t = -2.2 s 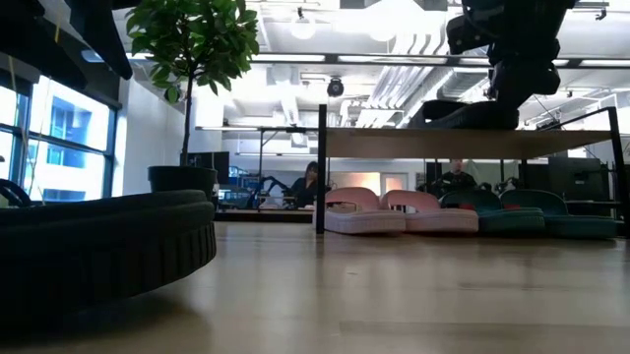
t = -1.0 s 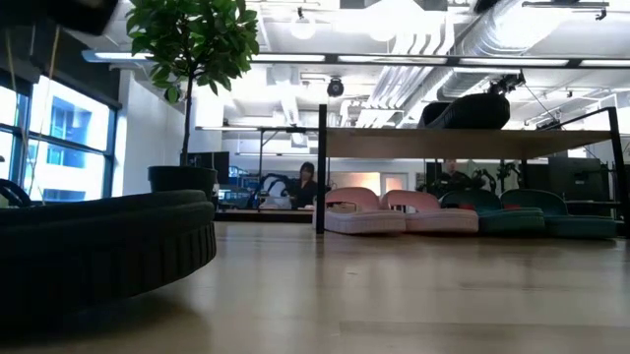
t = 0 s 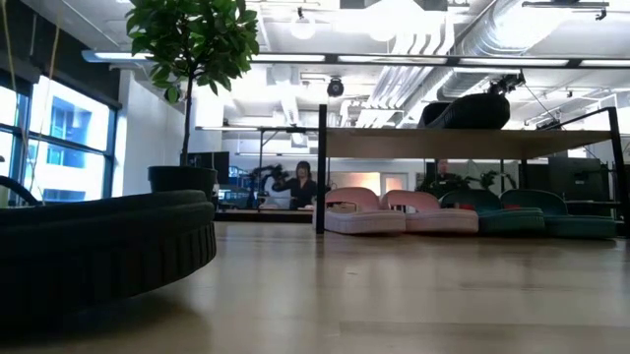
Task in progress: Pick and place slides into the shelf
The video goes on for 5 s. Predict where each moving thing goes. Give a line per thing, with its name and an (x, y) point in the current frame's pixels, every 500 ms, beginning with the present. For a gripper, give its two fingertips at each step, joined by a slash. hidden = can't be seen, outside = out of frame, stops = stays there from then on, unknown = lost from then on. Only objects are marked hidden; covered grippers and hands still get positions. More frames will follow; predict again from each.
black slide sandal: (87, 252) (89, 264) (110, 273) (126, 269) (143, 237) (179, 113) (242, 41) (268, 10) (264, 6) (246, 5) (222, 12)
robot's left gripper: outside outside outside outside outside (97, 47)/(95, 48) outside outside outside outside outside

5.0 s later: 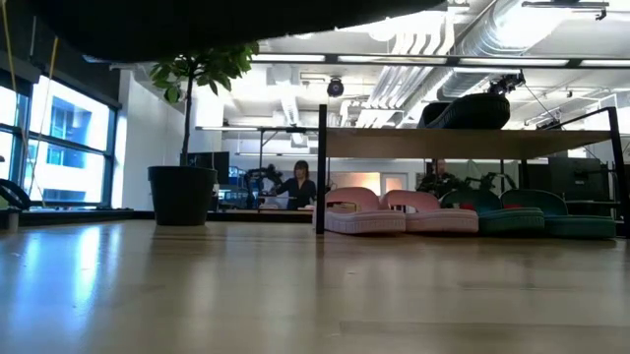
black slide sandal: (222, 12) (330, 67) (354, 20) (363, 53) (372, 87) (376, 93) (381, 99) (370, 102) (364, 109) stops
robot's left gripper: outside outside (63, 16)/outside (69, 15)/outside (85, 45)/(23, 53) (98, 43)/(43, 52) stops
robot's right gripper: outside (496, 32)/(487, 29) outside (411, 25)/(412, 24) (398, 68)/(400, 66) (397, 80)/(399, 78) (402, 92)/(404, 89) (384, 100)/(387, 96) (369, 103)/(375, 97) (371, 76)/(375, 72) (433, 31)/(433, 32)

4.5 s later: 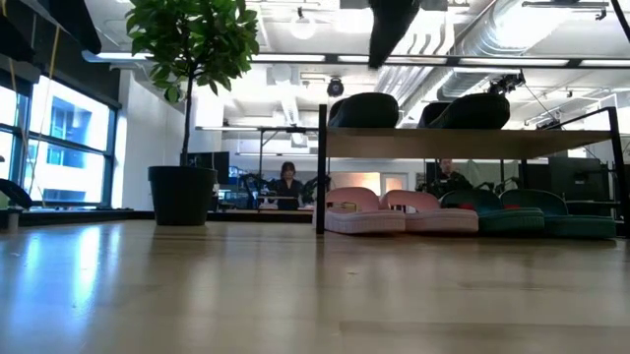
black slide sandal: (465, 112) (465, 112) (463, 113) (461, 113) (460, 114) (460, 114) (454, 113) (441, 111) (433, 112) stops
robot's left gripper: (100, 42)/(46, 52) (100, 42)/(46, 52) (118, 37)/(73, 50) (125, 34)/(83, 48) stops
robot's right gripper: (371, 76)/(375, 72) (433, 31)/(433, 32) (511, 94)/(502, 83) (490, 104)/(484, 88) (480, 109)/(476, 94) (472, 116)/(469, 107) (468, 109)/(468, 108) (451, 102)/(451, 102) (440, 105)/(440, 105) (439, 111)/(438, 107) (439, 113)/(436, 104)

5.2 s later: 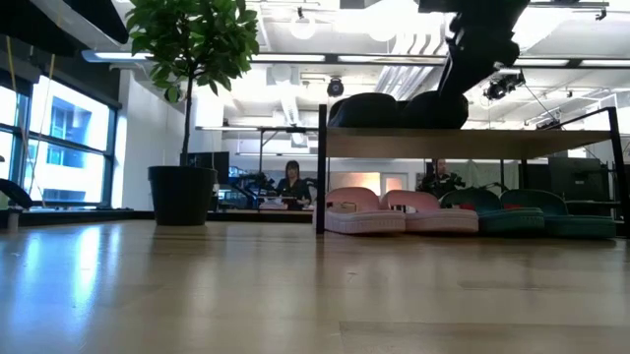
robot's left gripper: (128, 33)/(87, 47) (129, 32)/(88, 46) (133, 18)/(91, 26) outside outside outside outside outside outside outside (139, 35)/(139, 35)
robot's right gripper: (438, 107)/(438, 98) (475, 69)/(473, 73) (596, 77)/(595, 79) outside outside outside outside outside outside outside (508, 52)/(508, 52)

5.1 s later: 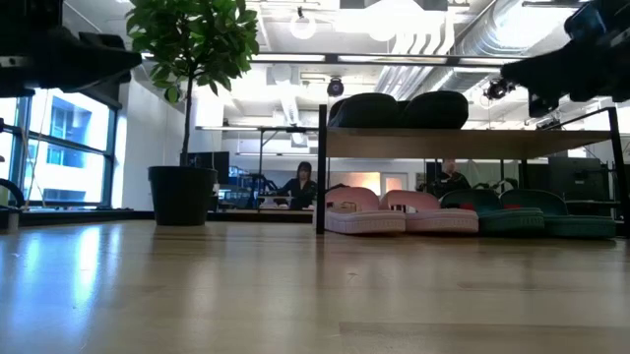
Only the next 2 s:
robot's right gripper: (503, 67)/(503, 67) (497, 78)/(497, 78) stops

